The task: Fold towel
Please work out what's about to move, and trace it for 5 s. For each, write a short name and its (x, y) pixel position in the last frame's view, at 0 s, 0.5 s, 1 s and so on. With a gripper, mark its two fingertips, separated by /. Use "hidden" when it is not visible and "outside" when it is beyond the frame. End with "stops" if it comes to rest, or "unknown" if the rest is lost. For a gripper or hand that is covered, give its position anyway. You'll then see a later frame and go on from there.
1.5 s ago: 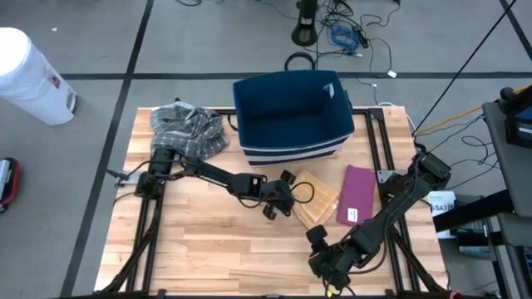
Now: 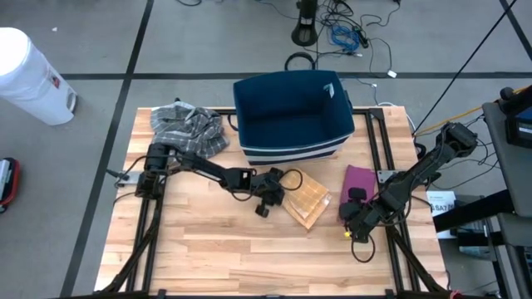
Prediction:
purple towel: (357, 196) (356, 196) (354, 198) (347, 203) (335, 208) (324, 206) (319, 203) (312, 205) (309, 206) (308, 200) (307, 189)
robot's left gripper: (284, 194)/(282, 198) (286, 207)/(279, 219) (286, 214)/(277, 228) (284, 207)/(275, 222) (282, 208)/(273, 223) (279, 200)/(273, 215) (279, 199)/(273, 214) (277, 197)/(271, 212) (277, 198)/(271, 213) (277, 197)/(271, 213) (277, 189)/(272, 205)
robot's right gripper: (344, 226)/(344, 215) (346, 225)/(346, 214) (345, 218)/(345, 212) (335, 225)/(335, 225) (324, 215)/(324, 215) (311, 200)/(311, 200) (301, 197)/(301, 195) (296, 203)/(299, 193) (307, 227)/(306, 216) (305, 230)/(305, 223) (303, 207)/(303, 201)

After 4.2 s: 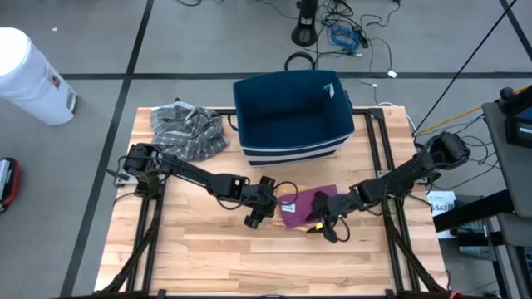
yellow checked towel: (300, 208) (300, 196) (298, 187) stops
purple towel: (309, 206) (308, 195) (306, 185) stops
grey checked towel: (188, 131) (188, 131) (188, 131) (188, 131) (188, 131) (188, 131) (188, 131) (188, 131) (188, 133) (195, 142) (215, 180)
robot's left gripper: (277, 198)/(271, 214) (277, 194)/(272, 210) (277, 186)/(273, 202) (276, 181)/(273, 196) (278, 175)/(275, 191) (246, 155)/(244, 173) (214, 138)/(219, 154) (205, 136)/(213, 148) (199, 138)/(203, 144) (212, 150)/(212, 151) (219, 179)/(219, 179)
robot's right gripper: (307, 231)/(305, 221) (305, 221)/(304, 214) (302, 205)/(301, 199) (306, 213)/(305, 206) (309, 224)/(308, 216) (310, 226)/(309, 219) (311, 227)/(310, 220) stops

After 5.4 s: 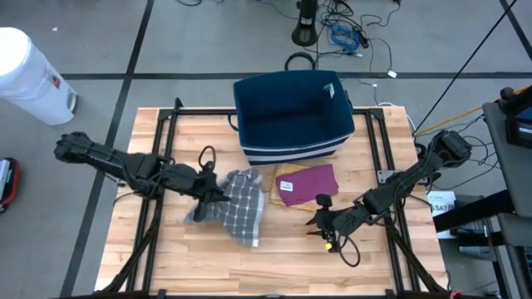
grey checked towel: (232, 207) (245, 206) (253, 206) (255, 206) (256, 206) (258, 206) (259, 206) (259, 206) (261, 206) (264, 207) (269, 203)
robot's left gripper: (230, 197)/(230, 197) (243, 196)/(243, 196) (253, 198)/(253, 198) (253, 195)/(253, 196) (257, 198)/(257, 198) (259, 197)/(259, 198) (259, 199)/(259, 200) (259, 199)/(259, 200) (259, 199)/(259, 200) (258, 190)/(259, 202) (254, 171)/(258, 188)
robot's right gripper: (307, 233)/(306, 226) (292, 242)/(290, 234) (284, 238)/(284, 231) (283, 239)/(282, 231) (285, 245)/(284, 238) (284, 244)/(283, 237) (286, 244)/(285, 238) (282, 244)/(281, 237) (280, 241)/(280, 240) (284, 238)/(284, 238) (301, 223)/(301, 223)

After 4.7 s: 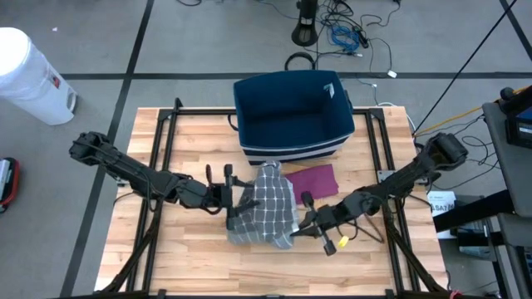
grey checked towel: (265, 208) (271, 200) (269, 203) (270, 202) stops
robot's left gripper: (259, 187)/(260, 203) (251, 165)/(257, 181) (251, 167)/(256, 184) (260, 207)/(259, 225) (272, 216)/(273, 234) (282, 224)/(284, 242) (284, 214)/(291, 230) (284, 206)/(290, 216) (287, 212)/(288, 214) (268, 201)/(268, 201) (260, 181)/(260, 181)
robot's right gripper: (289, 234)/(289, 234) (307, 213)/(307, 213) (305, 199)/(305, 199) (298, 178)/(298, 178) (296, 164)/(296, 164) (298, 154)/(298, 154) (298, 152)/(298, 152) (297, 155)/(297, 155) (297, 160)/(297, 160) (298, 186)/(298, 186) (305, 219)/(305, 219)

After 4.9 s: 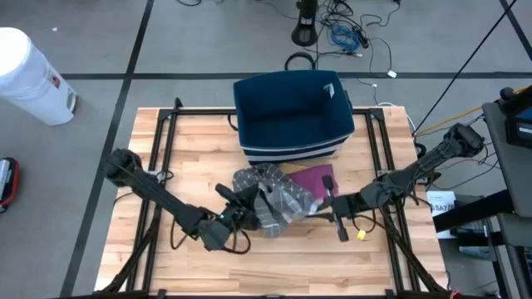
robot's left gripper: (258, 184)/(258, 184) (263, 180)/(263, 180) (269, 175)/(269, 175) (277, 182)/(277, 182) (284, 187)/(284, 187) (287, 186)/(287, 186) (288, 186)/(288, 186) (287, 184)/(287, 184) (285, 181)/(285, 181) (286, 176)/(286, 176) (285, 185)/(285, 185)
robot's right gripper: (305, 215)/(305, 215) (295, 216)/(295, 216) (284, 217)/(284, 217) (287, 238)/(287, 238) (299, 236)/(299, 236) (294, 223)/(294, 223) (293, 226)/(291, 222) (291, 225)/(286, 213) (301, 228)/(299, 217) (286, 254)/(282, 243) (281, 234)/(280, 224)

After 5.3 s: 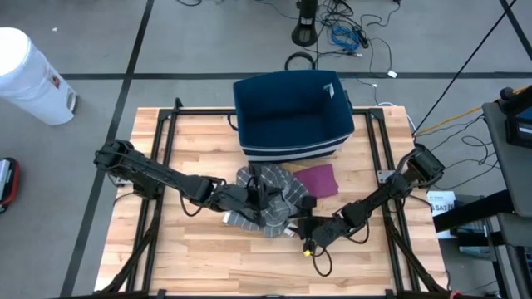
robot's left gripper: (284, 188)/(284, 188) (282, 192)/(282, 192) (282, 192)/(282, 192) (281, 190)/(281, 190) (277, 185)/(279, 198) (270, 214)/(271, 230) (265, 198)/(270, 209) (269, 195)/(273, 203) (272, 200)/(274, 205) (275, 204)/(275, 207) (270, 199)/(273, 208)
robot's right gripper: (287, 227)/(288, 218) (288, 223)/(289, 214) (287, 230)/(288, 221) (287, 229)/(287, 228) (281, 228)/(281, 228) (277, 212)/(277, 212) (275, 205)/(275, 205) (274, 204)/(274, 204) stops

